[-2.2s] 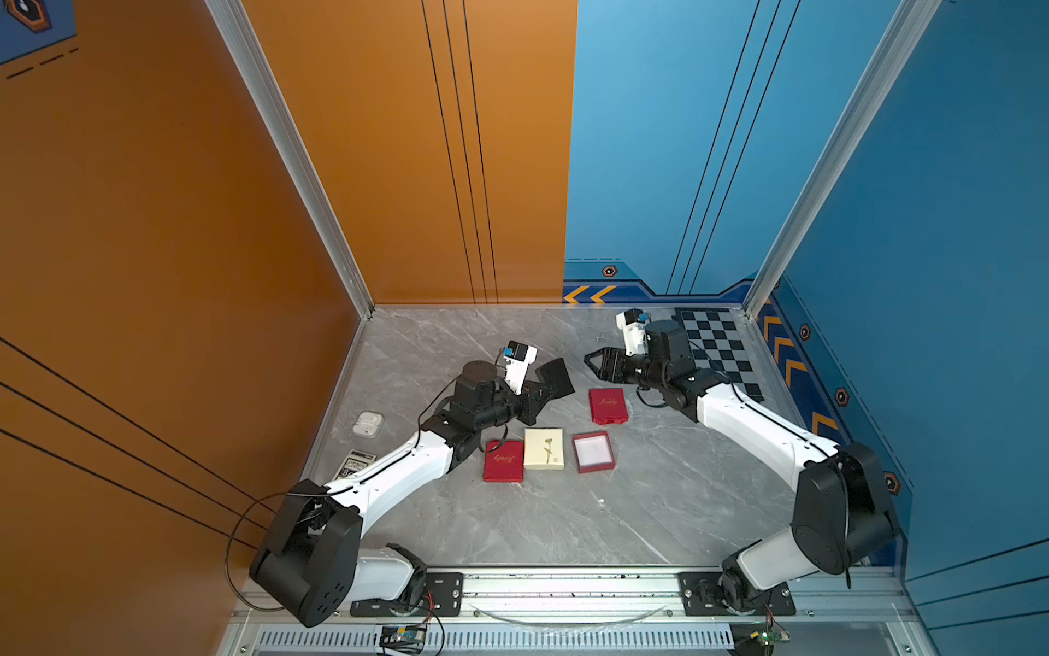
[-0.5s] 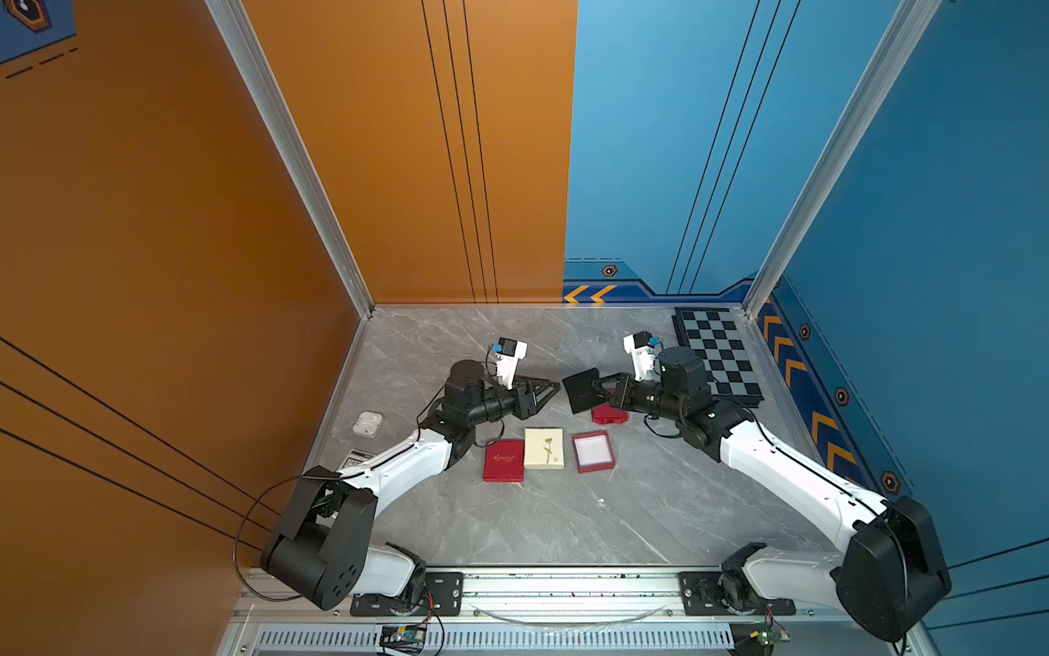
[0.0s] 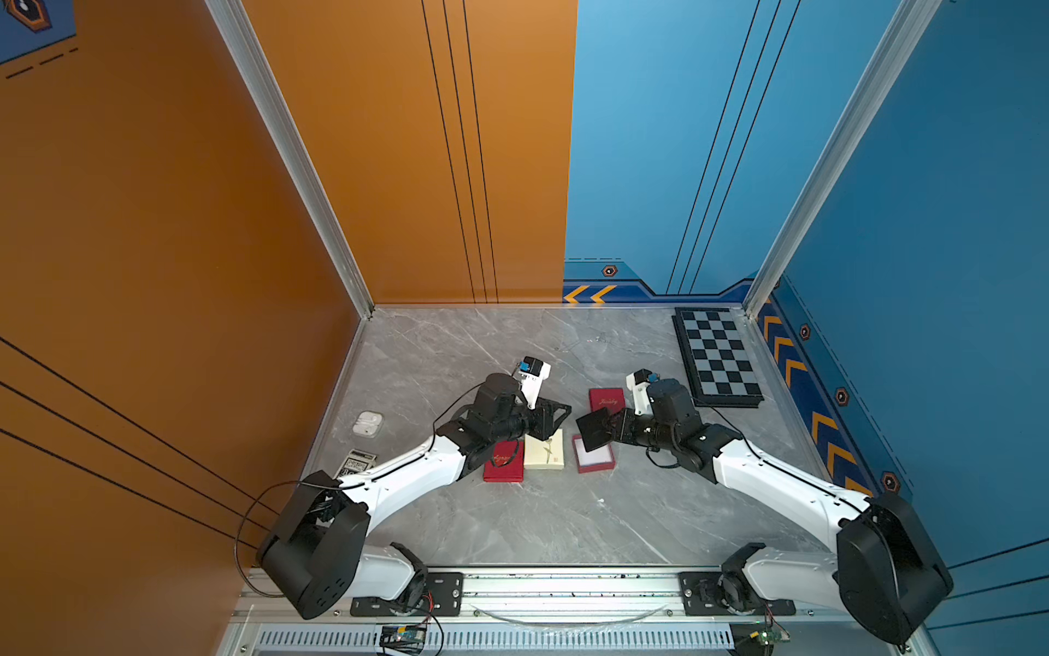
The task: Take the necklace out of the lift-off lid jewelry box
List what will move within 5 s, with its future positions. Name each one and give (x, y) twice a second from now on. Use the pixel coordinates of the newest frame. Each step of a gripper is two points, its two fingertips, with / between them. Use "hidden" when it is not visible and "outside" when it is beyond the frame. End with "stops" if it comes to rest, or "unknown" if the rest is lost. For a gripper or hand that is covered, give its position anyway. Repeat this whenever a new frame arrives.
black foam pad: (595, 428) (595, 438) (595, 443) stops
robot's left gripper: (559, 405)/(570, 409) (571, 420)/(582, 425) (582, 438)/(592, 443) (582, 440)/(591, 445) (581, 445)/(589, 450) (581, 450)/(588, 453) (583, 449)/(589, 452) (583, 449)/(589, 452) (583, 449)/(589, 452) (585, 448)/(591, 451) (581, 440)/(590, 444)
robot's right gripper: (604, 422)/(604, 422) (602, 431)/(602, 431) (600, 436)/(600, 436) (600, 439)/(600, 439) (598, 442)/(598, 442) (596, 445)/(596, 445) (598, 443)/(607, 446) (600, 442)/(604, 443) (597, 451)/(600, 452) stops

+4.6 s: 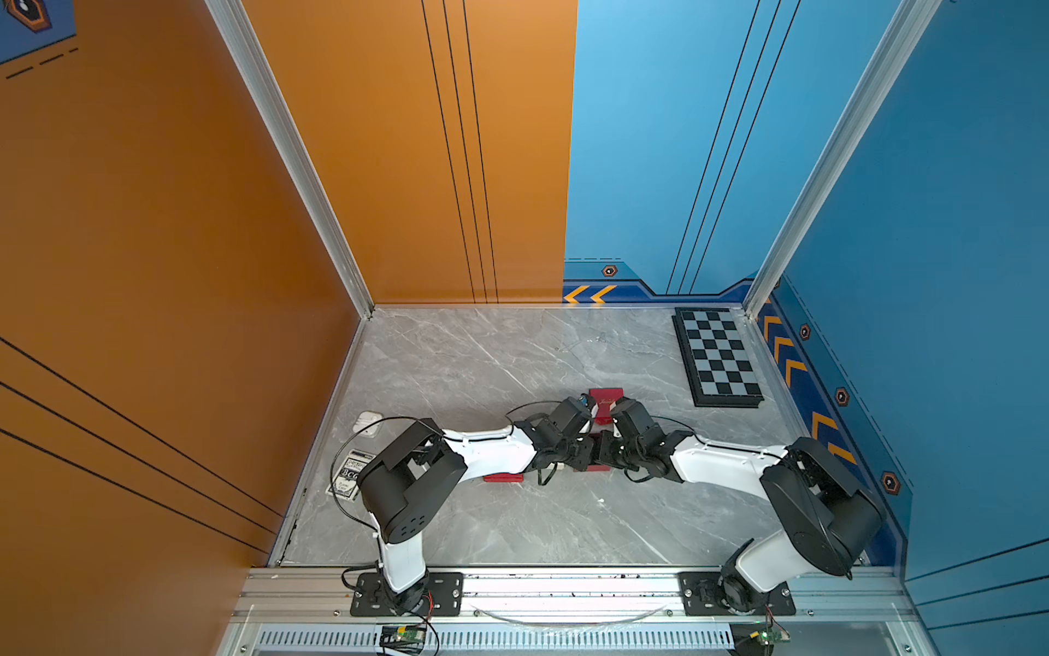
red box lid: (608, 405) (608, 405) (608, 405) (608, 405) (608, 405) (608, 405) (608, 405) (608, 405) (607, 405) (605, 409) (599, 428)
robot's left gripper: (585, 447)/(590, 450) (581, 432)/(590, 437) (554, 410)/(568, 416) (534, 411)/(551, 417) (522, 415)/(544, 423) stops
robot's right gripper: (594, 451)/(596, 451) (595, 449)/(597, 449) (593, 436)/(600, 437) (593, 400)/(614, 401) (590, 399)/(622, 398) (592, 398)/(627, 396) (591, 399)/(625, 397) (592, 402)/(623, 400) (594, 405)/(624, 403) (586, 405)/(618, 402) (575, 433)/(609, 429)

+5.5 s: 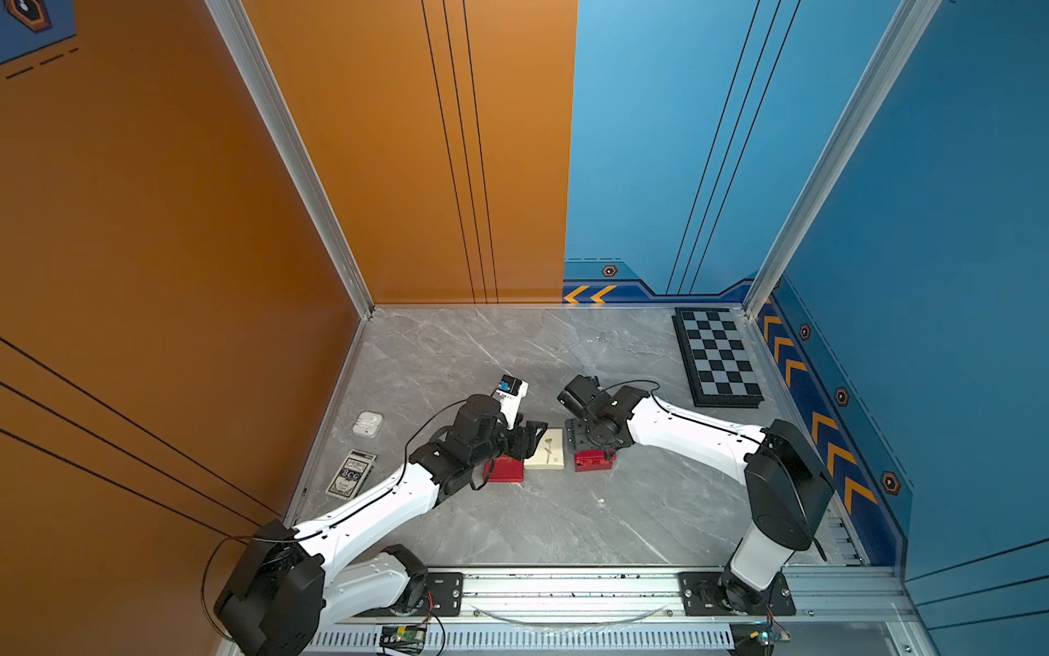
robot's left gripper: (523, 417)/(546, 426) (523, 418)/(545, 427) (523, 418)/(546, 427) (522, 418)/(546, 427) (522, 417)/(545, 427) (521, 417)/(546, 427) (522, 417)/(547, 428) (522, 417)/(547, 428) (538, 429)/(562, 440) (567, 437)/(588, 446) (577, 438)/(597, 446)
robot's right gripper: (574, 440)/(608, 437) (575, 443)/(609, 440) (575, 445)/(609, 441) (574, 446)/(608, 442) (574, 446)/(608, 442) (573, 447)/(609, 443) (574, 446)/(611, 443) (576, 438)/(613, 437) (591, 441)/(622, 442) (599, 440)/(622, 442) (602, 440)/(618, 442)

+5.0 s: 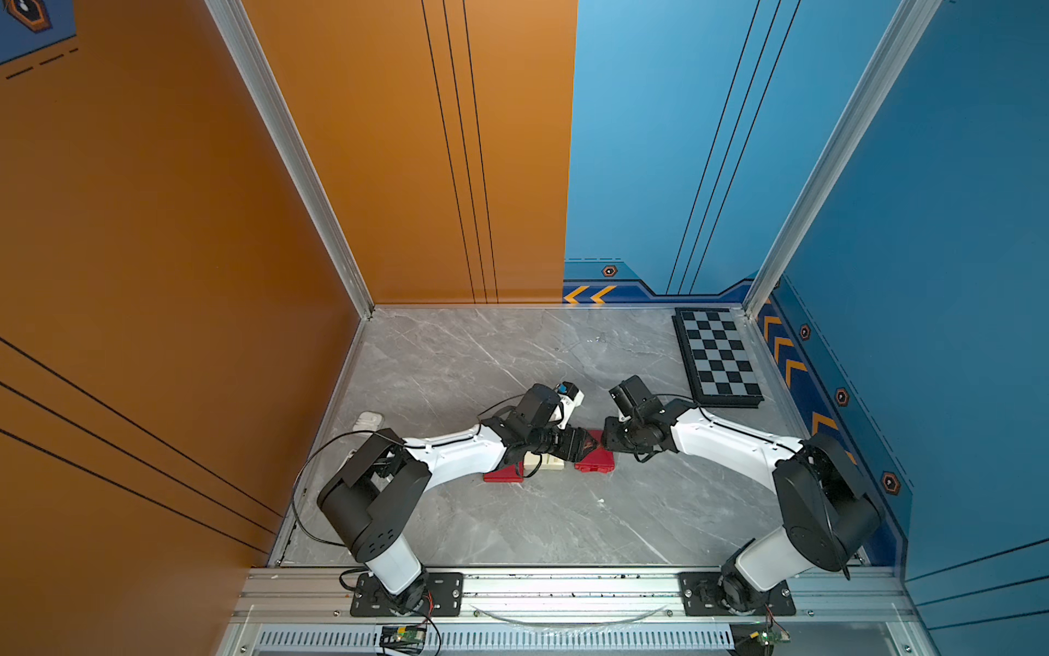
red box lid: (593, 449) (593, 449) (593, 449) (591, 448) (590, 448) (590, 448) (592, 443) (597, 425) (597, 394) stops
red box base: (593, 451) (593, 451) (593, 450) (591, 449) (590, 449) (590, 449) (592, 444) (597, 427) (597, 396) stops
robot's left gripper: (577, 438)/(597, 446) (580, 439)/(599, 446) (582, 439)/(601, 445) (550, 414)/(573, 422) (525, 416)/(551, 422) (522, 416)/(548, 423) (521, 417)/(548, 424) (519, 420)/(546, 426) (513, 424)/(541, 430) (508, 425)/(537, 430) (499, 427)/(531, 431)
robot's right gripper: (602, 440)/(618, 442) (603, 439)/(611, 440) (598, 432)/(605, 433) (587, 432)/(610, 432) (568, 441)/(605, 435) (570, 446)/(608, 438) (573, 446)/(606, 440) (580, 422)/(612, 420) (580, 388)/(612, 389) (580, 391)/(614, 391) (569, 382)/(604, 381)

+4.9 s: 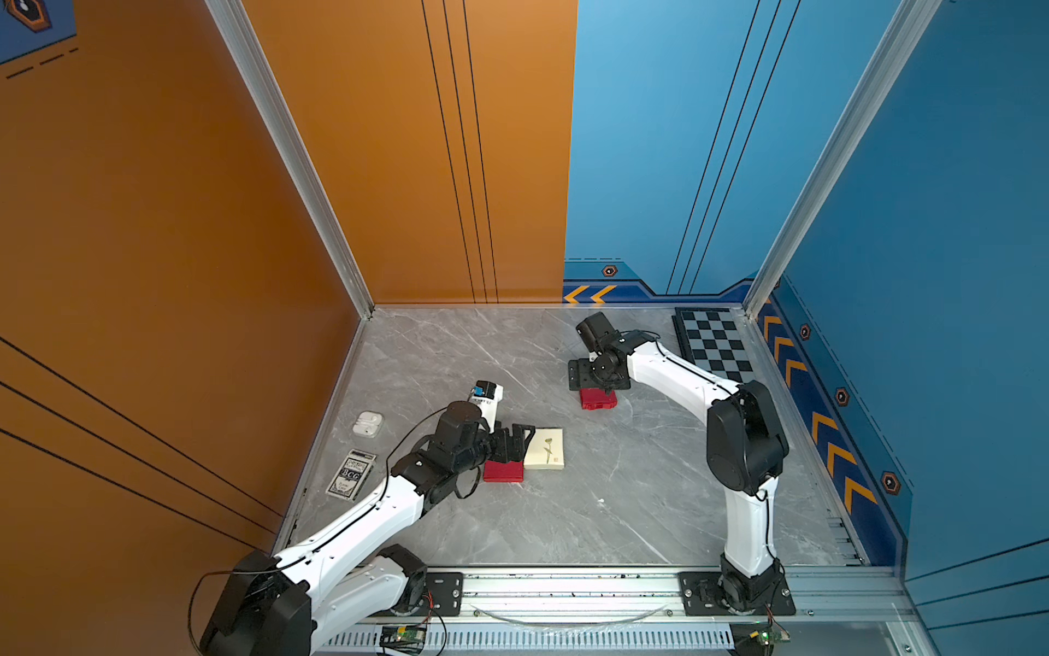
robot's left gripper: (502, 424)/(533, 430) (486, 430)/(520, 431) (470, 443)/(506, 442) (466, 450)/(502, 449) (466, 450)/(502, 449) (466, 450)/(503, 449) (467, 451)/(504, 450) (467, 451)/(504, 450) (467, 450)/(505, 449) (467, 450)/(505, 449) (481, 435)/(515, 438)
robot's right gripper: (573, 382)/(608, 382) (547, 421)/(584, 414) (531, 439)/(570, 427) (524, 450)/(563, 438) (524, 452)/(562, 440) (536, 461)/(573, 448) (538, 454)/(576, 441) (535, 448)/(572, 436) (537, 448)/(572, 436) (539, 447)/(571, 436) (547, 446)/(578, 435)

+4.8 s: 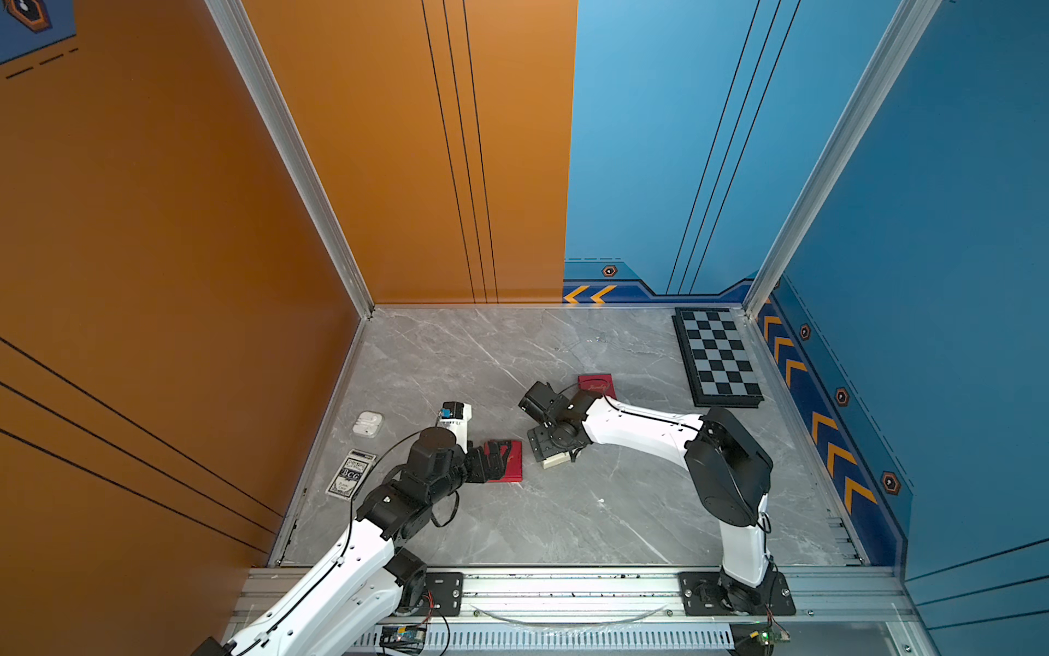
cream box lid with flower print: (552, 444) (572, 433) (579, 441) (576, 452) (570, 455) (566, 457) (566, 458) (566, 454) (570, 444) (611, 423) (629, 445)
robot's left gripper: (473, 444)/(510, 444) (501, 432)/(534, 443) (525, 451)/(552, 489) (537, 452)/(563, 494) (542, 449)/(568, 491) (544, 449)/(569, 490) (548, 453)/(569, 488) (548, 451)/(569, 486) stops
robot's right gripper: (539, 447)/(571, 436) (560, 435)/(592, 425) (569, 445)/(600, 433) (565, 457)/(596, 442) (561, 463)/(591, 447) (557, 465)/(587, 448) (557, 465)/(587, 448) (557, 462)/(586, 446) (562, 451)/(591, 436) (596, 425)/(628, 420) (613, 446)/(646, 445)

